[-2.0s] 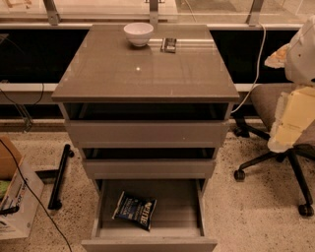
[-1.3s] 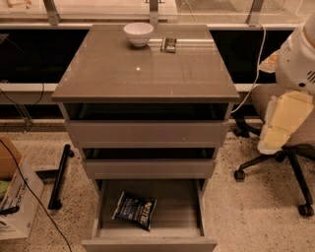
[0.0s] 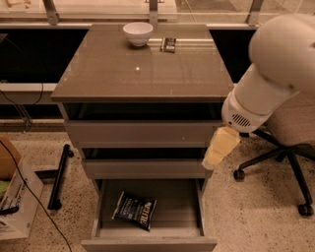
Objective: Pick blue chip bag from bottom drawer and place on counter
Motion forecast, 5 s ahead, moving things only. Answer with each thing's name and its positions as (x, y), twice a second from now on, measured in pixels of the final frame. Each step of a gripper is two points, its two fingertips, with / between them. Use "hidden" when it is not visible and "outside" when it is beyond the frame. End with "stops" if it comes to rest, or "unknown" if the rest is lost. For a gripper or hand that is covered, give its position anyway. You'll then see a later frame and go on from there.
robot gripper with yellow fingers: (207, 166)/(230, 104) (196, 172)/(220, 119) (190, 174)/(217, 125) (183, 176)/(209, 133) (174, 179)/(200, 145) (166, 184)/(194, 157) (159, 190)/(190, 168) (158, 190)/(188, 172) (155, 190)/(186, 178) (153, 190)/(185, 185) (151, 190)/(184, 190)

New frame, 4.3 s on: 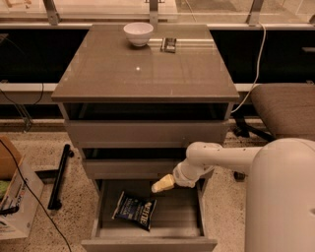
blue chip bag: (135, 210) (135, 210) (135, 210) (135, 210) (135, 210) (135, 210) (135, 210) (133, 210) (128, 210) (122, 210) (125, 208)
robot gripper with yellow fingers: (154, 190)/(185, 183) (152, 190)/(184, 188) (150, 190)/(183, 194) (146, 191)/(179, 199) (138, 191)/(169, 201) (135, 193)/(165, 204) (132, 195)/(162, 207) (127, 198)/(156, 210) (127, 201)/(147, 210) (130, 205)/(137, 209) (137, 203)/(140, 207)

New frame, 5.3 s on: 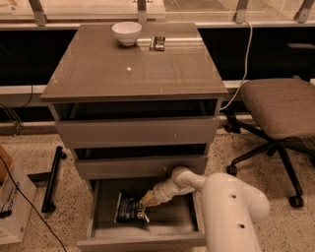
blue chip bag: (131, 209) (142, 215) (154, 217) (167, 212) (177, 197) (185, 182) (191, 166) (194, 141) (193, 129) (190, 121) (181, 104)
robot gripper with yellow fingers: (141, 201)/(145, 205) (150, 206)/(153, 210) (160, 209)/(163, 212) (173, 205)/(175, 208) (184, 191)/(186, 193) (192, 176)/(195, 177) (200, 157)/(202, 158) (201, 130)/(203, 128) (200, 119)/(203, 117) (199, 111)/(201, 109) (190, 93)/(193, 89)

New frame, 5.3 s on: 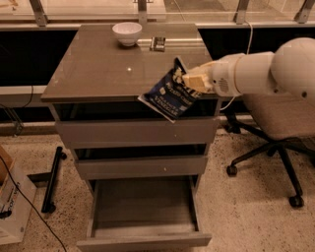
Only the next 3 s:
blue chip bag: (172, 92) (161, 82) (154, 70) (148, 57) (145, 51) (148, 50) (156, 61)
robot gripper with yellow fingers: (183, 79)/(186, 75) (171, 63)/(173, 59) (162, 48)/(164, 44) (156, 35)/(158, 31) (152, 29)/(154, 26) (153, 27)/(158, 22) (146, 31)/(160, 22)

